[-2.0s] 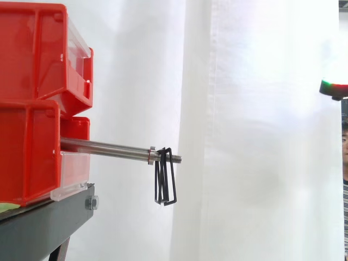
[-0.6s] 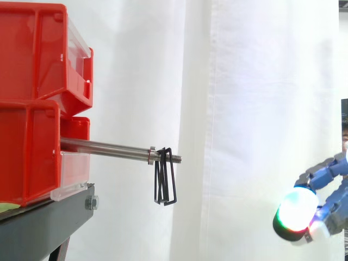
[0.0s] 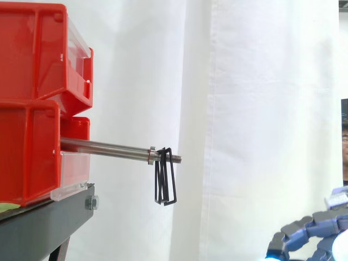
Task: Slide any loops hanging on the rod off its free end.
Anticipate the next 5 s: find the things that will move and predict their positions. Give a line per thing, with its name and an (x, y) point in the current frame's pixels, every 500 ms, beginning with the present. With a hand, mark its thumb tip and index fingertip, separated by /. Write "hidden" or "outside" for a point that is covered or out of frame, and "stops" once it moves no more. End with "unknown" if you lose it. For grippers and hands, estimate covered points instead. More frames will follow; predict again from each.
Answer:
black rectangular loop: (159, 177) (159, 177) (159, 177) (159, 177) (159, 177) (159, 177) (160, 177) (161, 176) (162, 174) (164, 171) (171, 171)
black rectangular loop: (164, 176) (164, 176) (164, 176) (164, 176) (164, 176) (164, 176) (164, 176) (164, 175) (164, 174) (166, 171) (174, 170)
black rectangular loop: (169, 177) (169, 177) (169, 177) (169, 177) (169, 177) (169, 177) (169, 177) (168, 176) (168, 174) (172, 169) (179, 168)
robot hand with glowing fingertips: (335, 248)/(266, 260) (283, 242)/(217, 259) (245, 249)/(183, 257) (216, 246)/(149, 252) (199, 213)/(136, 226) (186, 207)/(130, 222) (181, 190)/(131, 211) (177, 187)/(138, 207) (171, 185)/(146, 203) (170, 179)/(153, 193) (179, 178)/(162, 192)

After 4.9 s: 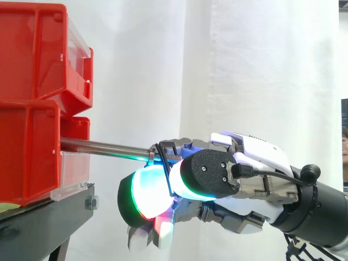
black rectangular loop: (166, 170) (193, 173) (215, 165) (229, 144) (242, 122) (250, 111) (250, 112) (254, 115) (259, 119) (263, 118) (266, 118)
black rectangular loop: (168, 170) (197, 171) (219, 164) (232, 143) (245, 121) (252, 109) (253, 111) (263, 131) (275, 162) (277, 163) (279, 164)
black rectangular loop: (173, 168) (201, 169) (224, 162) (237, 141) (250, 119) (256, 108) (255, 109) (259, 107) hidden hidden hidden
robot hand with glowing fingertips: (173, 178)/(156, 192) (201, 179)/(185, 194) (224, 171)/(209, 186) (239, 147)/(224, 160) (254, 124)/(238, 135) (259, 106)/(247, 120) (256, 103)/(246, 119) (261, 106)/(246, 118) (264, 108)/(247, 118) (264, 109)/(249, 119) (265, 110)/(251, 120)

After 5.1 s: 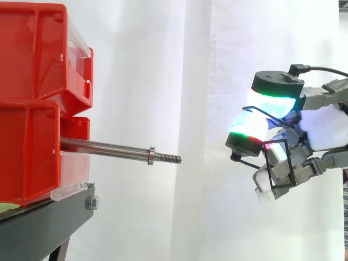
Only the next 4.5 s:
robot's hand: (286, 130) (297, 119) (290, 126) (287, 129) stops

